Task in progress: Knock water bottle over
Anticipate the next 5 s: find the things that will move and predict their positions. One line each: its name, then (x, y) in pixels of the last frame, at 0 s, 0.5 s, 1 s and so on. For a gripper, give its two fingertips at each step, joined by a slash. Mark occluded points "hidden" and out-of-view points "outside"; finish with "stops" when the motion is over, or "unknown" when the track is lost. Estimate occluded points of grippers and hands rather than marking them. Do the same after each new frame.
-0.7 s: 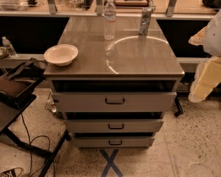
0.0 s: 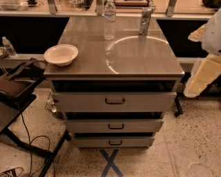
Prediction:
robot gripper: (187, 94)/(189, 38) (172, 76)/(188, 29) (160, 59)/(186, 20) (152, 48)/(183, 14) (148, 45)/(181, 12) (131, 33)/(163, 10) (120, 27)/(151, 8) (112, 24)/(141, 8) (105, 20)/(133, 7) (101, 19)/(127, 8) (97, 19)/(122, 9)

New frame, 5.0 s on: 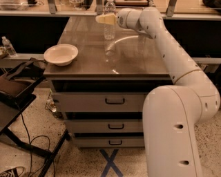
clear plastic water bottle: (110, 20) (109, 20) (109, 19) (109, 17) (111, 12) (116, 11) (119, 20) (118, 32) (117, 39) (117, 41) (117, 41)
robot gripper: (97, 19)/(122, 9) (99, 18)/(115, 11) (102, 16)/(109, 12) (101, 14)/(108, 10) (101, 8)/(108, 3) (106, 11)/(112, 5) (110, 23)/(116, 16) (109, 36)/(114, 28) (108, 43)/(113, 36) (108, 47)/(112, 39) (107, 48)/(114, 37)

